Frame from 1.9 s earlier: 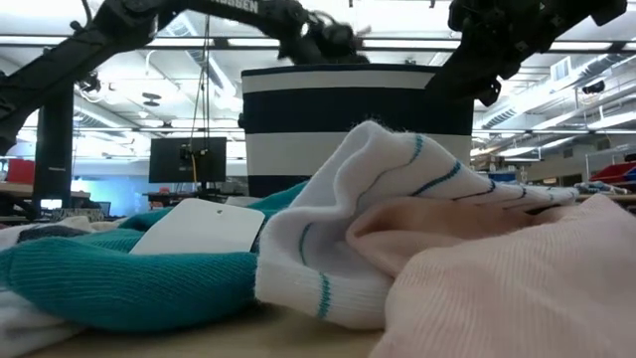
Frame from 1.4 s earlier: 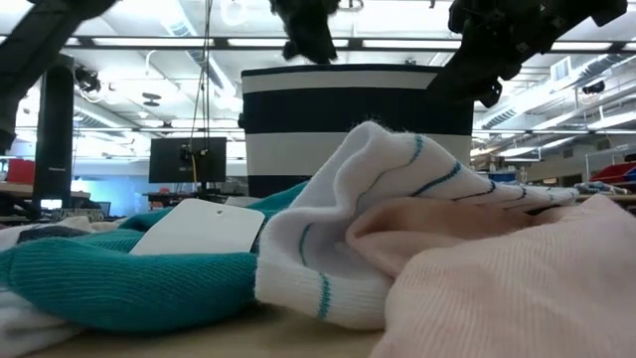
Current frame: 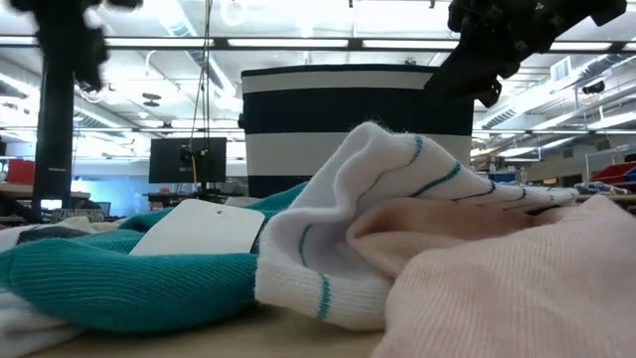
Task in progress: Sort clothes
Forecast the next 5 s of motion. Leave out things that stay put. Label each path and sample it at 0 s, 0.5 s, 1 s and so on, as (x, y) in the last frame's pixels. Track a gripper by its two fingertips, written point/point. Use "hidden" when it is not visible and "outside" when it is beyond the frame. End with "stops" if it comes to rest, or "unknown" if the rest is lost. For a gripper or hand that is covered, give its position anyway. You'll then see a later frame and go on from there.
black garment: hidden hidden hidden (35, 194) (104, 144) (318, 68) hidden hidden hidden hidden hidden
robot's left gripper: (100, 92)/(94, 73) outside outside (94, 194)/(94, 193) (223, 64)/(223, 64) outside outside (368, 95)/(368, 95) (374, 177)/(382, 174) (367, 134)/(374, 129) (357, 49)/(360, 39)

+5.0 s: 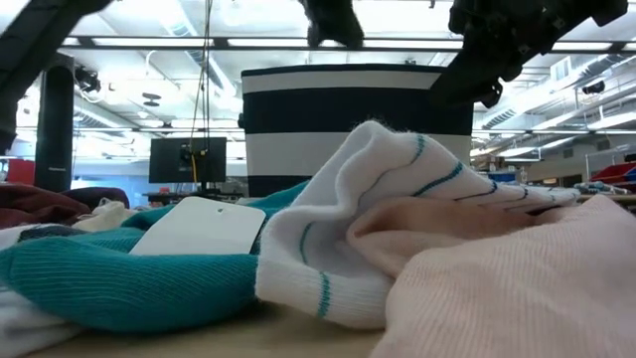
coral pink socks: hidden hidden hidden hidden hidden hidden hidden (338, 25) (345, 44) hidden hidden
robot's left gripper: (357, 49)/(360, 39) outside (277, 37)/(277, 24) (203, 92)/(197, 81) (201, 100)/(191, 89) (205, 98)/(196, 88) (207, 96)/(200, 86) stops
robot's right gripper: (430, 96)/(429, 107) (438, 101)/(438, 113) (439, 97)/(438, 110) (403, 134)/(404, 146) (369, 189)/(373, 192) (383, 242)/(385, 242) (380, 106)/(380, 107) outside (340, 50)/(341, 50) (329, 154)/(339, 158) (334, 146)/(346, 152)

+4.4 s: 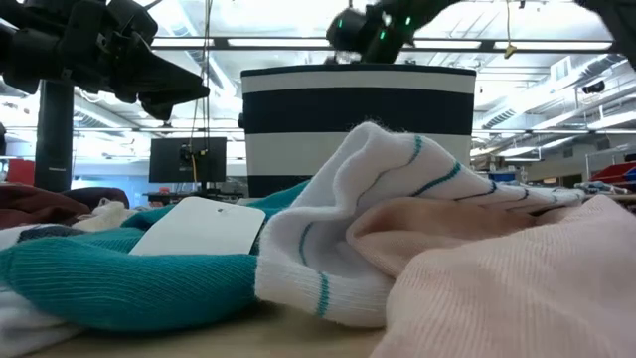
grey socks: hidden hidden hidden hidden hidden hidden hidden hidden (313, 104) (333, 33) (350, 40)
robot's right gripper: (331, 139)/(338, 141) (329, 163)/(341, 168) (359, 66)/(369, 76) (374, 32)/(379, 45) (327, 55)/(330, 71) (269, 143)/(278, 151) (248, 213)/(260, 215) (304, 226)/(304, 226) (341, 55)/(341, 55) outside (387, 62)/(387, 62)

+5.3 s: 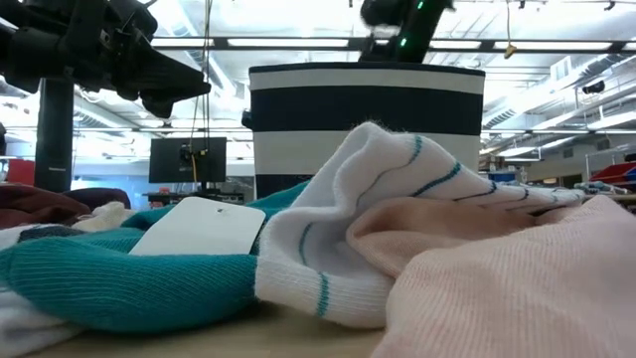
maroon garment: (50, 207) (50, 207) (50, 207) (50, 207) (50, 207) (50, 207) (49, 207) (48, 209) (99, 147) (285, 56) (358, 38)
robot's left gripper: (210, 88)/(203, 78) (210, 88)/(203, 78) (211, 82)/(205, 72) (215, 65)/(209, 51) (197, 55)/(191, 43) (141, 133)/(135, 122) (112, 203)/(105, 199) (86, 221)/(86, 221) (164, 66)/(164, 66) outside outside
robot's right gripper: (383, 118)/(384, 118) (373, 178)/(382, 180) (386, 104)/(395, 109) (419, 23)/(423, 35) (458, 57)/(458, 72) (448, 85)/(449, 98) stops

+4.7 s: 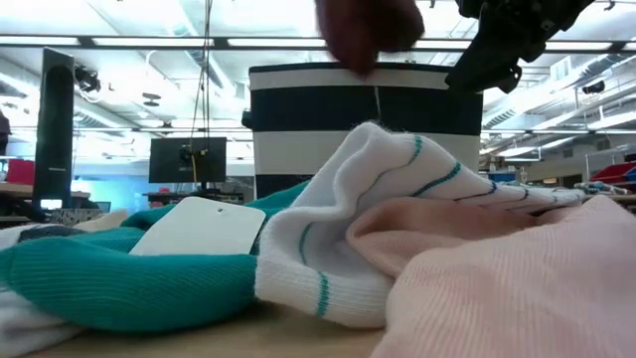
maroon garment: (368, 20) (352, 50) hidden hidden hidden hidden hidden hidden hidden hidden hidden
robot's left gripper: outside (341, 12)/(341, 12) (369, 132)/(371, 131) (369, 181)/(376, 178) (353, 100)/(358, 94) (328, 48)/(331, 40) outside (322, 60)/(324, 50) (231, 87)/(228, 74) (211, 89)/(207, 75) (212, 77)/(207, 60)
robot's right gripper: (447, 85)/(447, 97) (448, 87)/(448, 99) (450, 92)/(449, 104) (450, 93)/(450, 105) (451, 94)/(450, 105) (452, 95)/(451, 106) (462, 94)/(460, 108) (475, 84)/(471, 100) (451, 95)/(447, 110) (477, 159)/(467, 170) (505, 182)/(490, 195)

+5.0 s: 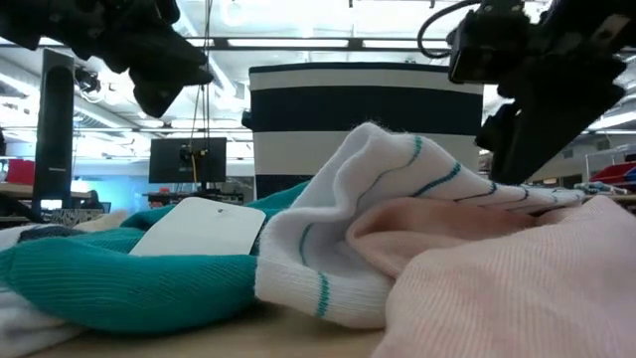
pale pink sock: hidden hidden (463, 151) (388, 76) (323, 50) (343, 32) hidden hidden hidden hidden hidden
robot's left gripper: (212, 77)/(207, 60) (215, 93)/(209, 76) (214, 105)/(208, 89) (214, 104)/(208, 89) (215, 102)/(208, 87) (220, 95)/(212, 81) (221, 93)/(213, 80) (221, 92)/(214, 78) (221, 92)/(214, 78) (230, 70)/(222, 54) (239, 22)/(231, 0)
robot's right gripper: (505, 182)/(490, 195) (493, 242)/(483, 245) (471, 173)/(471, 173) (389, 21)/(389, 21) outside outside (351, 58)/(351, 58) (355, 109)/(359, 112) (364, 75)/(371, 81) (385, 30)/(390, 39) outside

